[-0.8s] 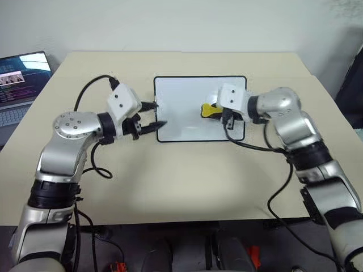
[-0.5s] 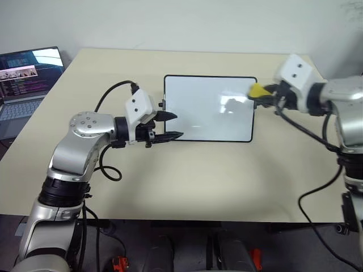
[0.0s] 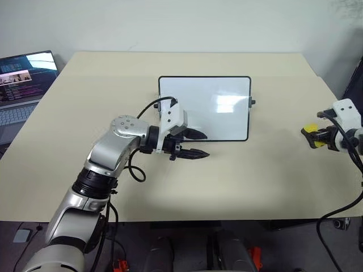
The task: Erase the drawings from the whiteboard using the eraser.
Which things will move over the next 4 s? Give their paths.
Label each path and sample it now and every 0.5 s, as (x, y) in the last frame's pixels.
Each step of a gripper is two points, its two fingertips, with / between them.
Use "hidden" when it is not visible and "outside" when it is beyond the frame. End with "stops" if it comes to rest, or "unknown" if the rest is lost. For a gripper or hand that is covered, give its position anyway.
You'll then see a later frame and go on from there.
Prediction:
yellow and black eraser: (313, 136) (310, 142) (306, 143) (312, 140) (309, 142) (307, 137) (305, 134) hidden hidden
left gripper: (208, 137)/(210, 155) (212, 139)/(214, 156) (212, 139)/(213, 156) (209, 139)/(212, 155) (206, 138)/(208, 155) (201, 139)/(202, 155) (184, 132)/(188, 146) (151, 119)/(160, 127) (117, 106)/(132, 109)
right gripper: (307, 135)/(312, 131) (303, 141)/(308, 138) (299, 141)/(304, 138) (294, 139)/(302, 137) (290, 143)/(298, 141) (288, 139)/(298, 135) (285, 131)/(295, 128) (279, 119)/(287, 121) (273, 108)/(280, 113)

